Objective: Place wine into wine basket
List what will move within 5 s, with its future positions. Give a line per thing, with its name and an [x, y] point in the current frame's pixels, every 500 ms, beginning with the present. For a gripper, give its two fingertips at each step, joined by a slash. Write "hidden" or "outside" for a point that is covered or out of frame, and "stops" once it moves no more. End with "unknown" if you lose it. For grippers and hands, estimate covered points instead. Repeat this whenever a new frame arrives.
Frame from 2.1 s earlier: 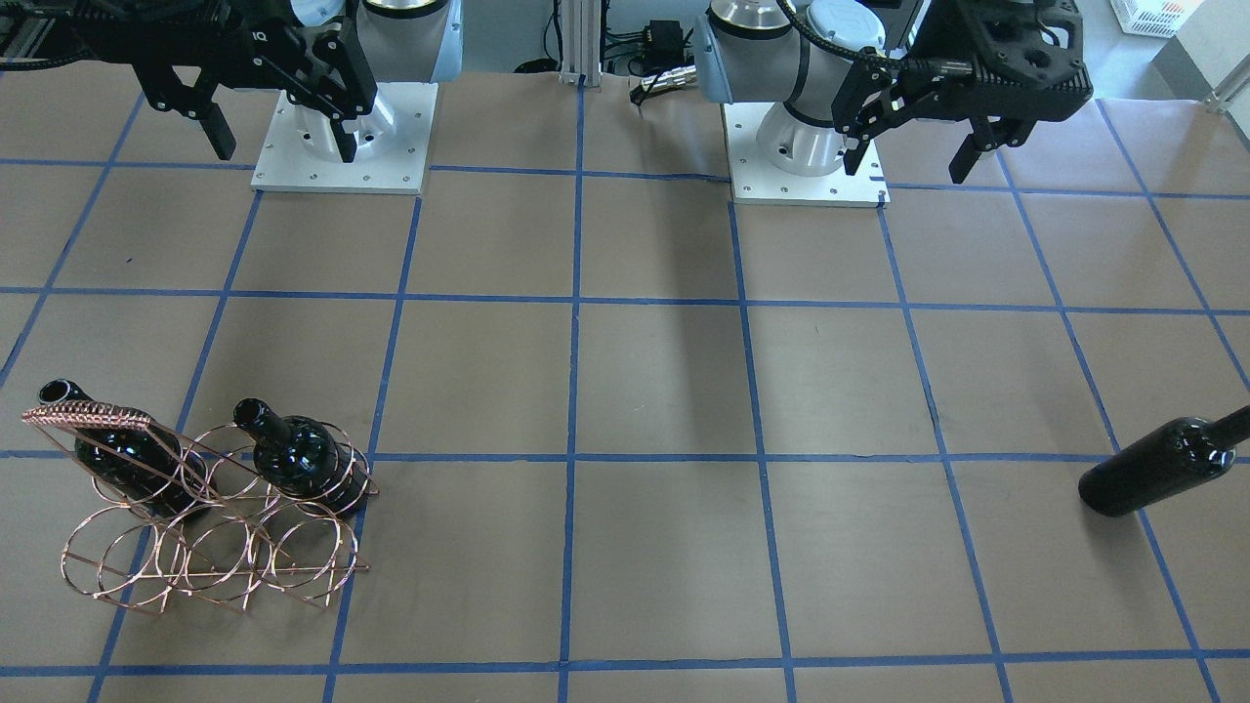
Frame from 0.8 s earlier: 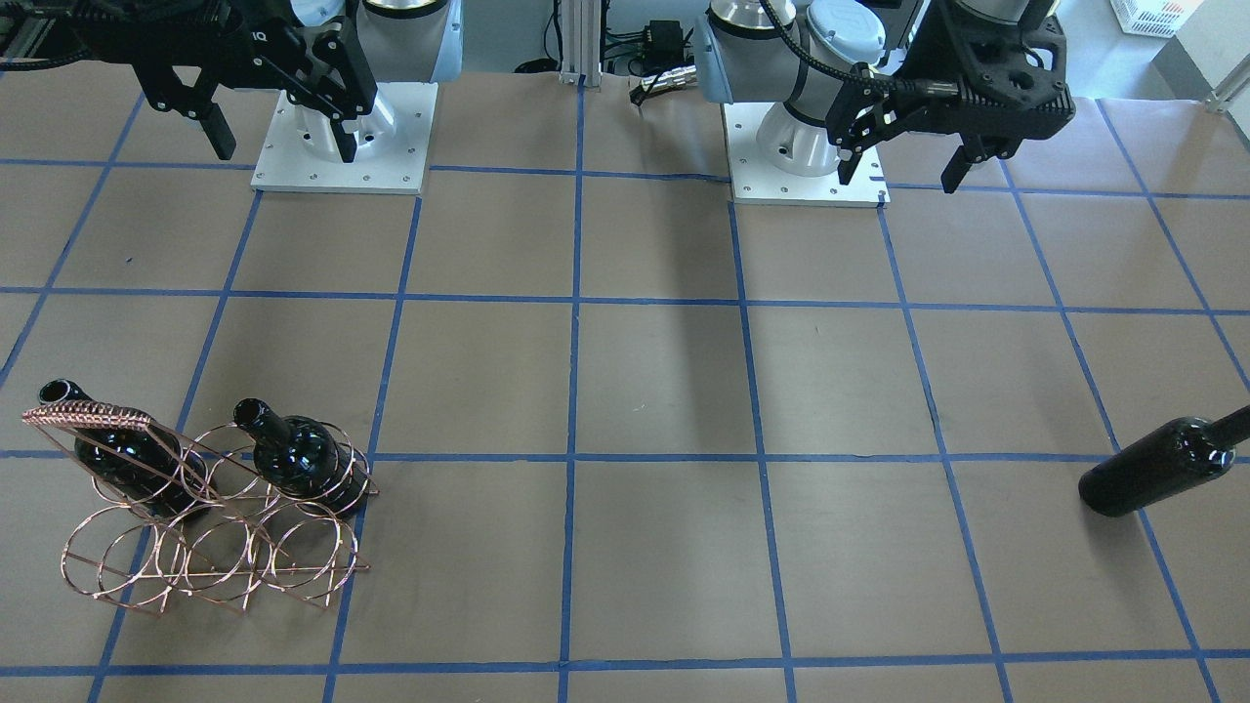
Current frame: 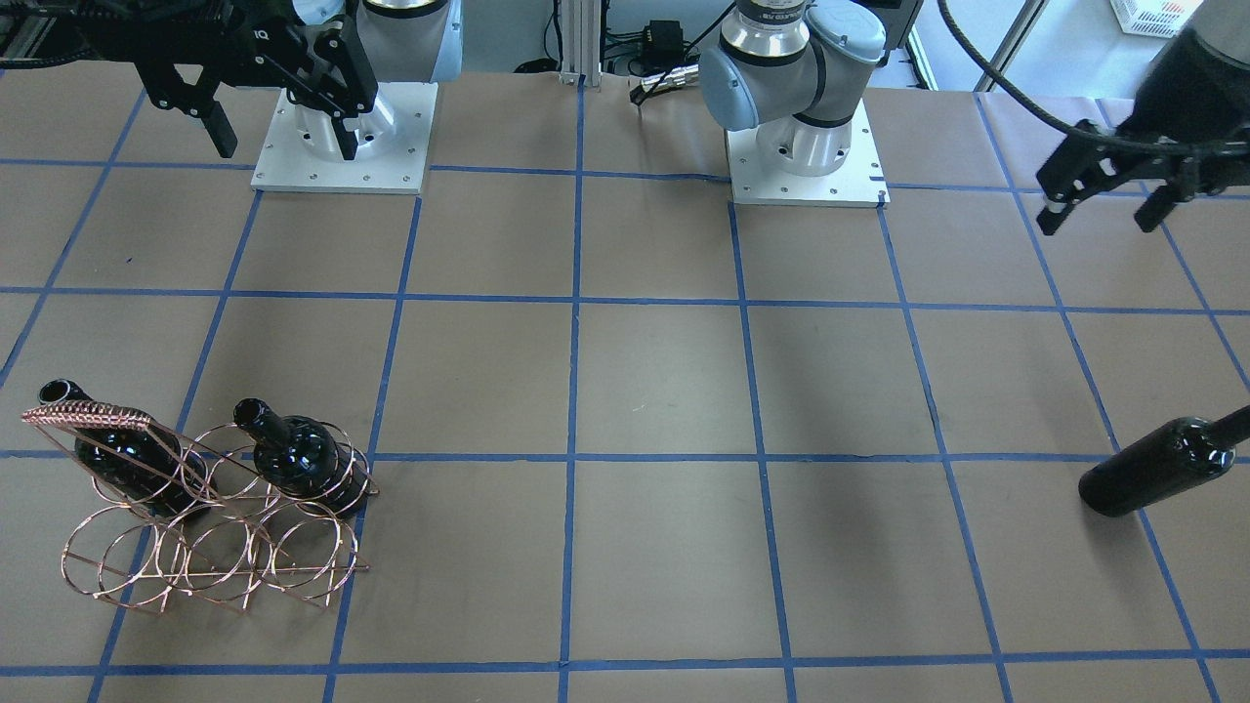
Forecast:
dark wine bottle: [1166, 463] [1166, 463] [1166, 463] [1166, 463] [1166, 463] [1166, 463] [1166, 463] [1166, 463] [1157, 462] [1146, 460] [1135, 459]
robot's left gripper: [1129, 223]/[1038, 227] outside/[1198, 278] outside outside outside/[1235, 412] outside/[1228, 421] outside/[1223, 424] outside/[1226, 428] outside/[1235, 428] outside/[1231, 423] [1195, 404]/[1165, 408]

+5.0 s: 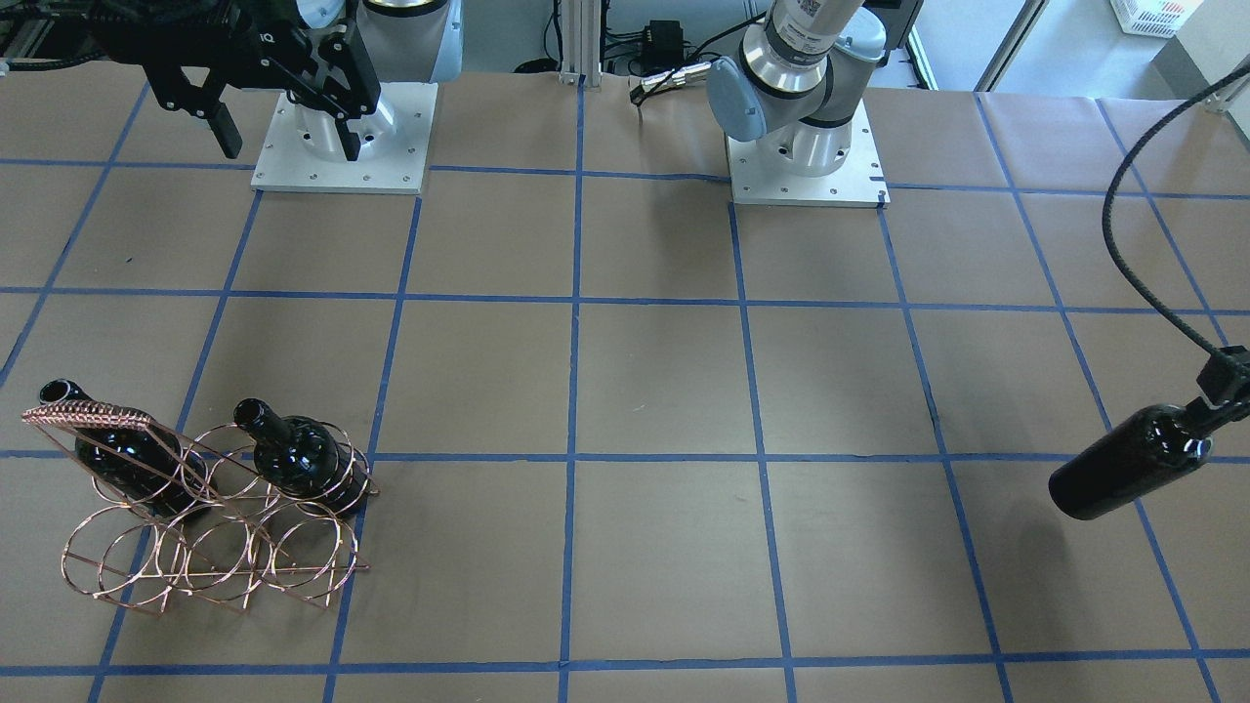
dark wine bottle: [1135, 459] [990, 427] [844, 394] [726, 365] [707, 343] [687, 322] [680, 313] [677, 308] stops
robot's left gripper: [1192, 404]/[1163, 408] [1024, 376]/[993, 380] [869, 346]/[838, 349] [760, 313]/[731, 315] [723, 288]/[695, 289] [715, 277]/[687, 278] [713, 275]/[686, 275] [710, 270]/[683, 270] [723, 266]/[668, 266] [748, 241]/[668, 243] [855, 238]/[764, 245]

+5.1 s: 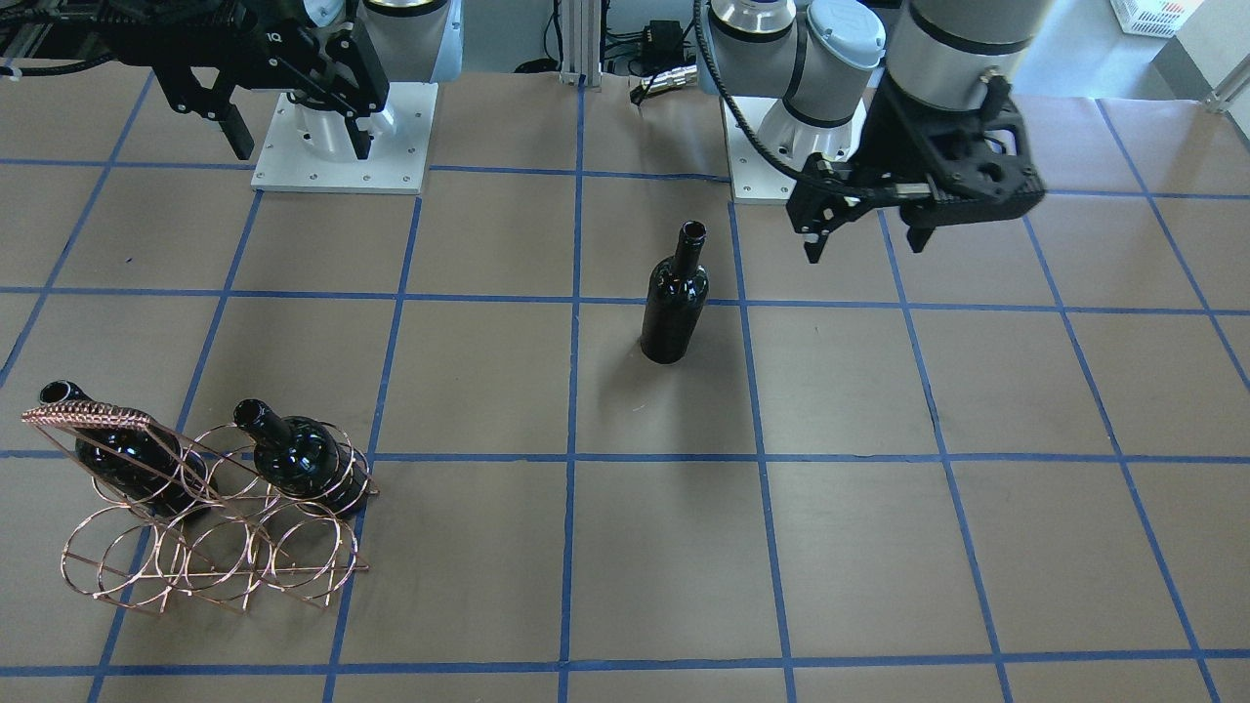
dark wine bottle: [674, 301] [674, 301] [674, 301] [674, 301] [674, 301] [674, 301] [674, 301] [674, 301] [671, 302] [640, 298] [558, 283]
robot's left gripper: [916, 246]/[822, 257] [1051, 257]/[955, 271] [1052, 262]/[956, 276] [1038, 270]/[943, 281] [1020, 274]/[927, 283] [981, 282]/[891, 283] [957, 294]/[869, 292] [979, 283]/[885, 280] [981, 278]/[884, 280] [1029, 234]/[926, 241] [1023, 176]/[919, 176]
robot's right gripper: [362, 159]/[253, 158] [403, 166]/[297, 164] [531, 211]/[431, 208] [644, 235]/[549, 229] [704, 227]/[618, 228] [717, 231]/[641, 233] [709, 239]/[648, 241] [693, 244]/[663, 245] [693, 244]/[666, 245] [677, 239]/[649, 240] [589, 214]/[558, 215]

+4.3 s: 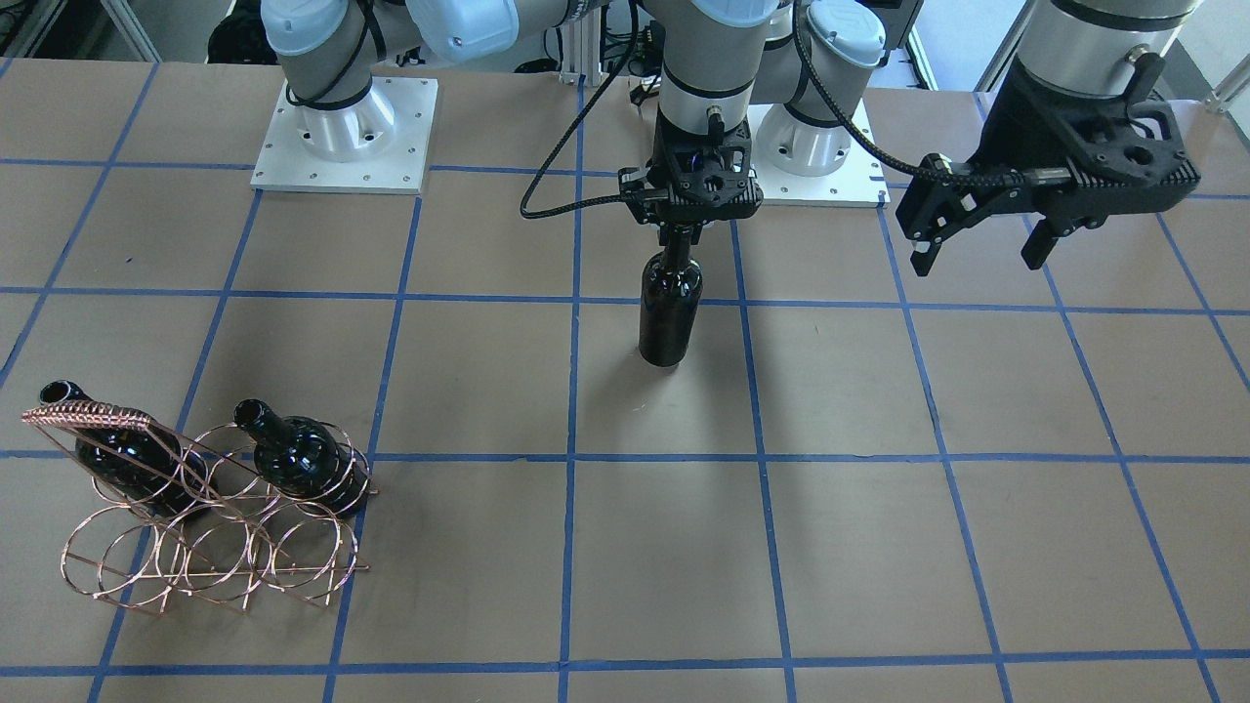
dark wine bottle: [670, 303] [588, 289] [506, 275] [397, 274] [261, 287] [185, 332] [163, 395] [172, 412] [181, 428] stops
robot's left gripper: [1022, 262]/[921, 269] [1034, 182]/[929, 186] [1002, 184]/[901, 181] [990, 219]/[892, 217] [983, 228]/[887, 230] [982, 228]/[887, 231] [981, 231]/[886, 233] [969, 235]/[876, 237] [964, 238]/[868, 239] [964, 230]/[868, 231] [984, 217]/[886, 222]
robot's right gripper: [688, 242]/[661, 242] [632, 225]/[602, 226] [498, 198]/[465, 202] [341, 188]/[305, 196] [199, 193]/[160, 200] [120, 242]/[75, 249] [100, 322]/[54, 328] [104, 349]/[58, 356] [118, 358]/[74, 365] [121, 362]/[78, 369] [119, 348]/[75, 355]

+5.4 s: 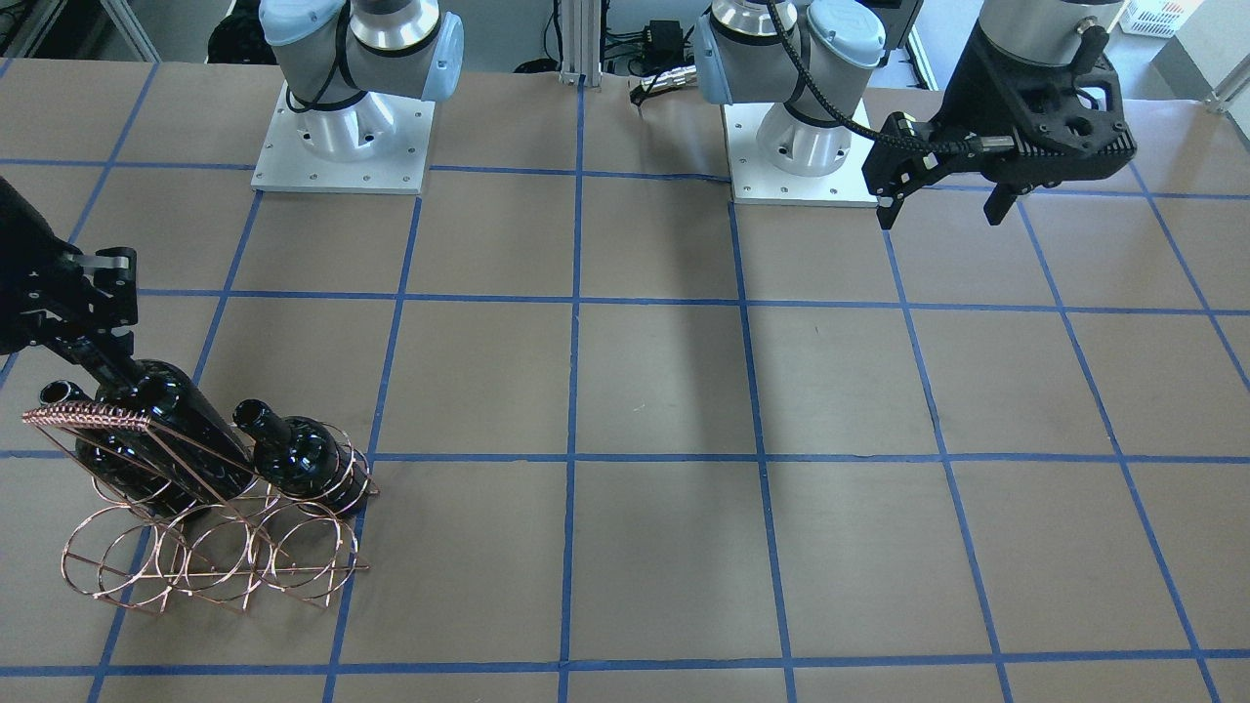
dark wine bottle: [182, 424] [193, 422] [201, 432] [205, 441] [209, 449] stops
robot's left gripper: [985, 218]/[887, 223] [984, 219]/[886, 224] [981, 220]/[884, 225] [973, 223]/[877, 228] [950, 227]/[857, 228] [949, 228]/[855, 228] [949, 228]/[856, 228] [950, 224]/[857, 224] [949, 228]/[855, 229] [942, 228]/[847, 228] [941, 222]/[846, 221]
robot's right gripper: [119, 346]/[75, 353] [132, 348]/[89, 355] [143, 372]/[102, 380] [166, 396]/[127, 404] [176, 404]/[139, 412] [190, 387]/[104, 405] [178, 297]/[58, 318] [217, 179]/[97, 196] [273, 163]/[158, 172] [347, 176]/[236, 176] [364, 185]/[253, 187]

